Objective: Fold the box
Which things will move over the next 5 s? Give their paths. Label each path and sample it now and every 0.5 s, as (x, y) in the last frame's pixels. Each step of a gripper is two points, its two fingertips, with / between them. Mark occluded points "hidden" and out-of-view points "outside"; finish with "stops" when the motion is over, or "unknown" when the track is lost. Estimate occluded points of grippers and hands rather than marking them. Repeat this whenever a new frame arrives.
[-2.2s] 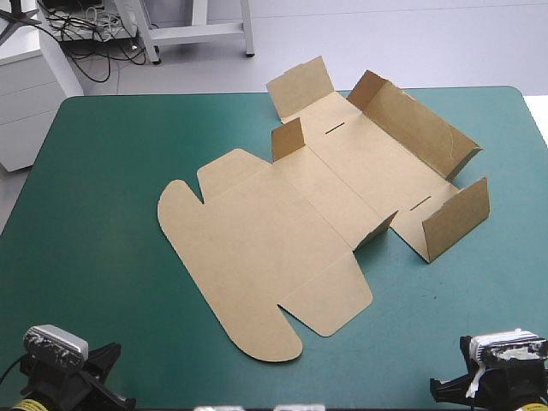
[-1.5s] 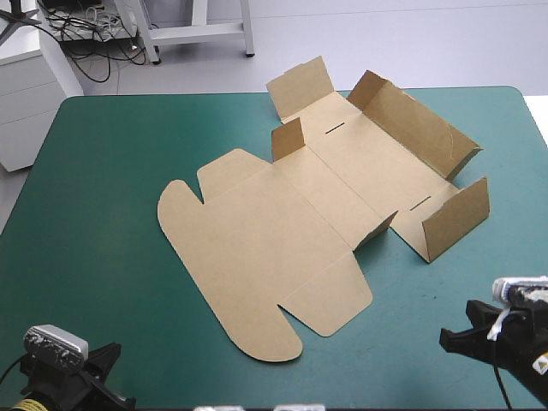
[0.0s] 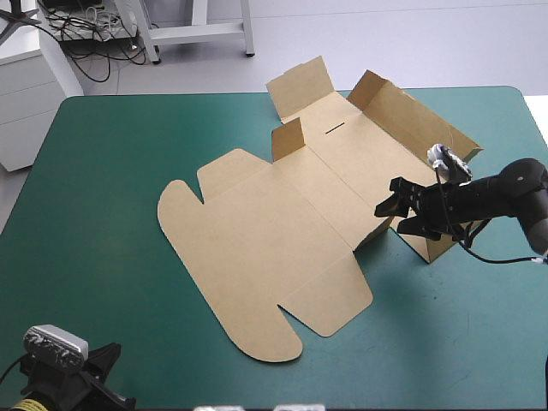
brown cardboard box: (322, 205) (322, 205) (322, 205) (318, 211) (307, 225) (296, 239) (273, 263) (263, 279) stops
right gripper: (397, 229)/(392, 204) (390, 240)/(365, 221) (384, 241)/(367, 225) (376, 227)/(367, 219) (368, 209)/(360, 205) (360, 191)/(353, 191) (321, 187)/(318, 192) (273, 192)/(272, 198) (272, 187)/(272, 196) (279, 175)/(278, 194) (359, 146)/(346, 163)

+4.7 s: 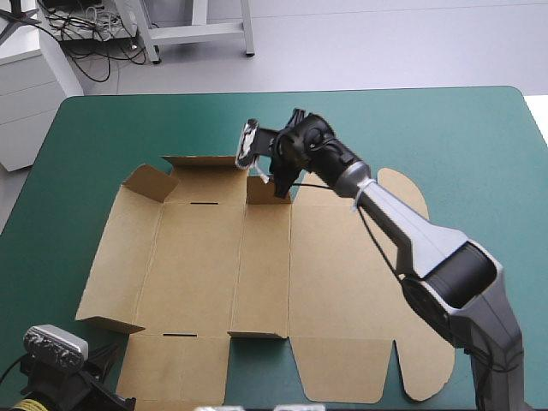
left gripper: (118, 346)/(113, 344) (118, 346)/(113, 344) (118, 342)/(113, 339) (124, 269)/(121, 265) (101, 232)/(99, 226) (44, 233)/(43, 225) (59, 234)/(57, 224) (99, 272)/(90, 260) (114, 282)/(112, 272) (125, 288)/(133, 279) (137, 268)/(146, 263)
right gripper: (283, 170)/(281, 193) (431, 130)/(408, 141) (534, 198)/(516, 202) (515, 275)/(505, 279) (505, 316)/(500, 319) (504, 316)/(499, 319) (503, 316)/(498, 319) (501, 316)/(496, 319) stops

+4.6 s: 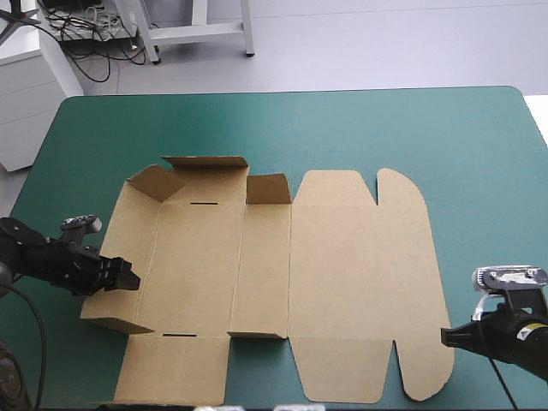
brown cardboard box: (268, 281) (270, 275) (272, 269) (274, 263) (280, 262) (305, 271) (328, 278) stops
left gripper: (128, 289)/(139, 282) (141, 260)/(149, 256) (153, 231)/(160, 230) (168, 200)/(174, 203) (235, 155)/(236, 163) (273, 159)/(273, 168) (295, 171)/(294, 179) (296, 175)/(295, 184) stops
right gripper: (499, 315)/(494, 318) (499, 315)/(494, 317) (499, 315)/(493, 317) (498, 314)/(493, 317) (497, 314)/(492, 317) (474, 307)/(470, 311) (467, 295)/(464, 300) (451, 292)/(448, 298) (440, 290)/(437, 296) (475, 233)/(475, 240) (463, 147)/(464, 153)

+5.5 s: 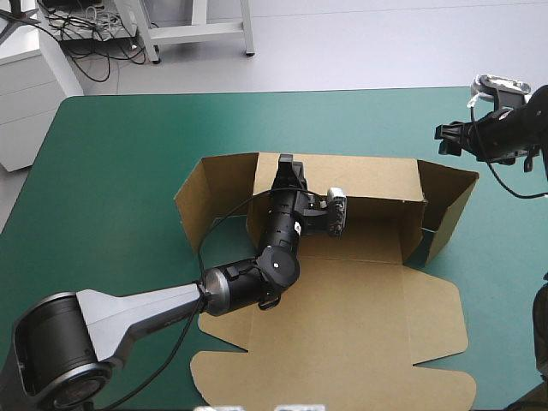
left gripper: (299, 178)/(298, 187) (299, 178)/(298, 187) (299, 178)/(298, 187) (299, 178)/(298, 187) (299, 178)/(298, 187) (299, 178)/(298, 187) (299, 178)/(298, 187) (299, 177)/(298, 186) (297, 177)/(296, 185) (294, 172)/(293, 186) (300, 154)/(298, 194)
right gripper: (440, 146)/(440, 153) (440, 169)/(440, 176) (434, 194)/(435, 200) (427, 217)/(427, 224) (411, 224)/(413, 230) (398, 222)/(400, 229) (390, 218)/(392, 225) (406, 202)/(400, 208) (414, 194)/(402, 200) (409, 192)/(398, 196) (406, 186)/(396, 190)

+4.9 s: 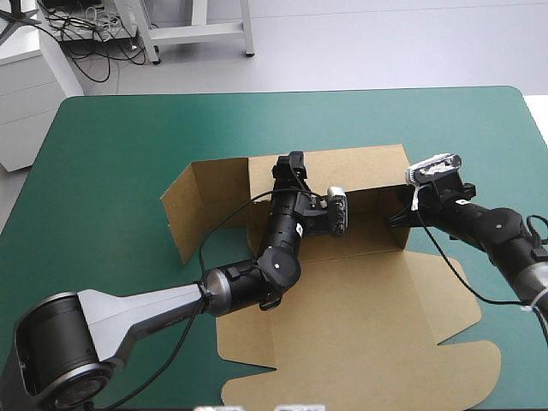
brown cardboard box: (330, 277) (335, 267) (332, 266) (332, 271) (330, 271) (327, 271) (325, 271) (326, 271) (326, 270) (320, 252) (297, 220)
left gripper: (298, 154)/(297, 199) (309, 153)/(300, 178) (306, 152)/(270, 159) (161, 138)/(89, 125) (127, 156)/(79, 146) (92, 173)/(68, 167) (62, 189)/(58, 186) (60, 192)/(57, 189) (60, 193)/(56, 189) (68, 192)/(65, 188) (100, 185)/(98, 180)
right gripper: (408, 190)/(397, 194) (400, 171)/(391, 174) (398, 167)/(390, 170) (401, 175)/(391, 176) (404, 172)/(394, 173) (407, 169)/(397, 170) (408, 168)/(398, 169) (396, 189)/(385, 191) (391, 198)/(381, 200) (390, 183)/(381, 185) (379, 157)/(371, 159)

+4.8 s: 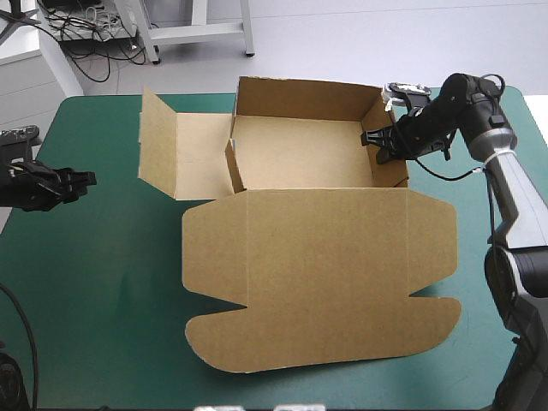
brown cardboard box: (304, 221) (285, 219) (271, 220) (268, 227) (250, 237) (245, 242) (240, 247) (237, 250) (241, 251) (271, 250) (296, 279)
left gripper: (86, 191)/(84, 186) (124, 174)/(122, 169) (154, 159)/(152, 154) (154, 153)/(152, 147) (153, 154)/(152, 148) (157, 166)/(155, 160) (161, 179)/(159, 173) (154, 190)/(151, 185) (147, 194)/(141, 192) (190, 184)/(177, 186) (224, 209)/(216, 209)
right gripper: (386, 158)/(378, 160) (367, 156)/(358, 156) (350, 154)/(342, 154) (340, 155)/(332, 156) (315, 156)/(307, 157) (309, 162)/(301, 163) (303, 168)/(295, 169) (299, 171)/(291, 173) (304, 172)/(295, 174) (341, 178)/(333, 179) (367, 207)/(359, 208)

